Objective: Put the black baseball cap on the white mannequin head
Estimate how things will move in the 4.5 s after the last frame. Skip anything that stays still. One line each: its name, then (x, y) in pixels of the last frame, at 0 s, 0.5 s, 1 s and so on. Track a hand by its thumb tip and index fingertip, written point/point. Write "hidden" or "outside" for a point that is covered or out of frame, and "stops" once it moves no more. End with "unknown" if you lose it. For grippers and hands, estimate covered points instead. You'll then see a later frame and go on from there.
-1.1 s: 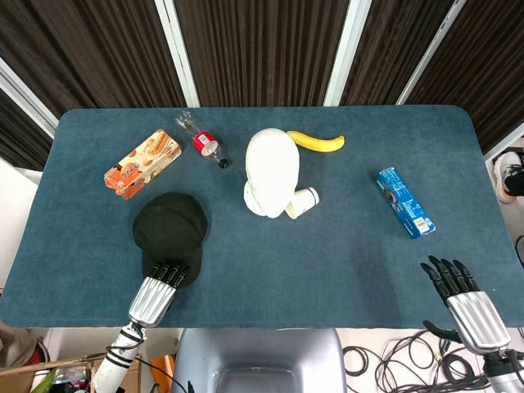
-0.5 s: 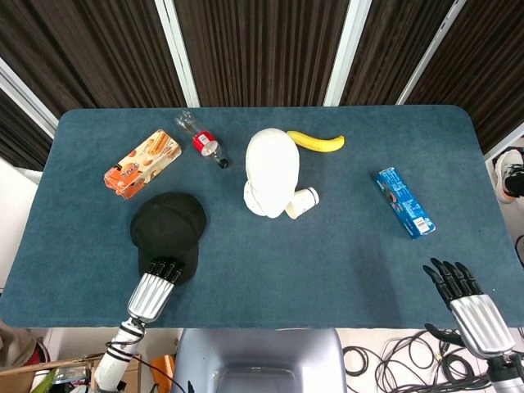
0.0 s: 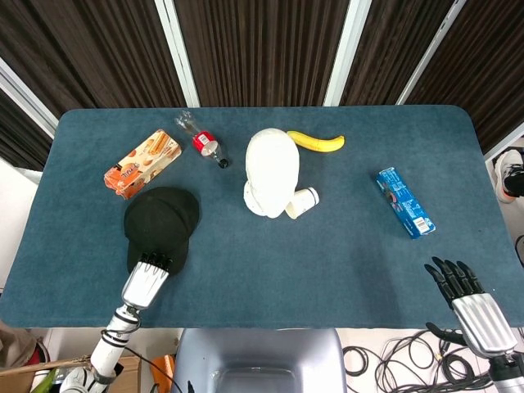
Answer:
black baseball cap: (161, 227) (160, 214) (134, 164) (182, 115) (236, 127) (261, 145) (268, 155) (269, 162) (271, 170) (272, 171)
left robot hand: (163, 264)/(171, 259) (154, 250)/(162, 246) (123, 213)/(132, 208) (176, 165)/(187, 161) (237, 176)/(249, 171) (266, 190)/(277, 187) (271, 202)/(282, 198) (268, 207)/(278, 199) (264, 234)/(282, 219) (171, 253)/(180, 219)

